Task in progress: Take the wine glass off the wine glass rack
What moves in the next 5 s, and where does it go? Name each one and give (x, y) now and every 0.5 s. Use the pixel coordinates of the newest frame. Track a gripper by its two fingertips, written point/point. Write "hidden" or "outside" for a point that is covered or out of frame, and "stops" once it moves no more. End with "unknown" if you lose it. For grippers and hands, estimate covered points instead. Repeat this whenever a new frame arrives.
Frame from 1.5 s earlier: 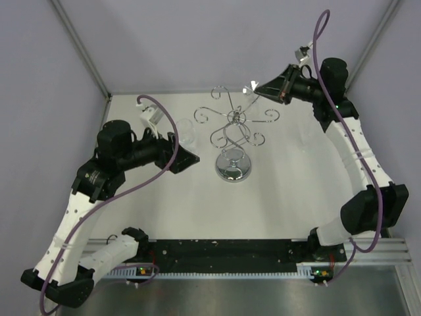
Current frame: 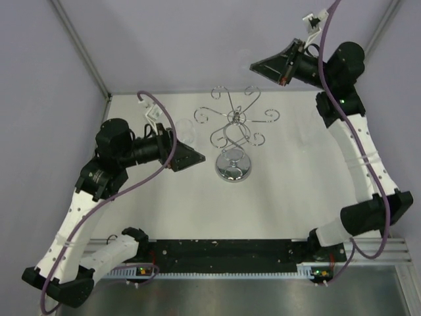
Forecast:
clear wine glass: (243, 76) (224, 101) (205, 126) (197, 125) (191, 121) (190, 120) (193, 122) (198, 140) (200, 169) (201, 191) (203, 201)
robot's left gripper: (194, 150)/(204, 157) (200, 146)/(203, 151) (199, 147)/(199, 149) (200, 148)/(200, 149) (201, 147)/(201, 147) (201, 147)/(201, 147) (202, 148)/(202, 148) (202, 170)/(202, 170) (198, 199)/(197, 200) (194, 223)/(194, 223) (196, 225)/(196, 225)
robot's right gripper: (250, 67)/(250, 66) (248, 126)/(248, 125) (218, 163)/(218, 163) (201, 163)/(201, 162) (193, 161)/(193, 160) (192, 162)/(192, 162) (198, 173)/(201, 156) (232, 167)/(239, 148) (241, 171)/(247, 152) (229, 190)/(231, 171) (228, 201)/(227, 181)

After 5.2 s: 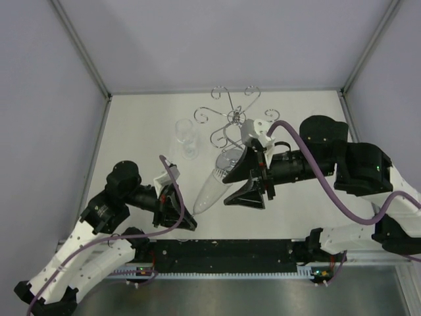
clear wine glass: (204, 202) (203, 204) (203, 205) (208, 205) (228, 202) (252, 187) (279, 166) (291, 148) (291, 138) stops
robot's left gripper: (197, 226)/(197, 227) (196, 229)/(195, 230) (195, 229)/(195, 229) (197, 225)/(195, 231) (200, 216)/(195, 232) (204, 199)/(204, 213) (202, 197)/(204, 210) stops
robot's right gripper: (225, 200)/(224, 181) (221, 201)/(220, 183) (218, 198)/(218, 193) (219, 200)/(219, 199) (226, 206)/(225, 205) (265, 176)/(265, 176) (293, 154)/(294, 154) (295, 135)/(296, 135) (291, 124)/(292, 124) (289, 125)/(290, 125) (288, 126)/(289, 126)

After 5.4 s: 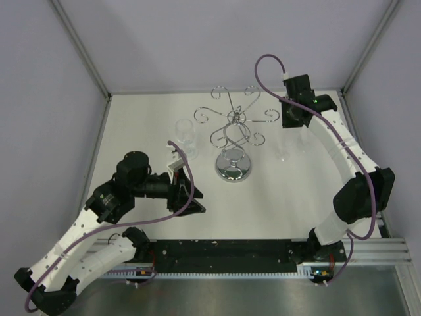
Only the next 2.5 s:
robot's left gripper: (203, 196)/(206, 209) (203, 196)/(206, 209) (202, 192)/(206, 205) (195, 179)/(205, 197) (189, 163)/(202, 181) (185, 153)/(202, 167)
robot's right gripper: (286, 125)/(290, 125) (281, 125)/(290, 124) (278, 110)/(303, 110) (285, 106)/(312, 106) (295, 97)/(324, 99) (297, 94)/(325, 97)

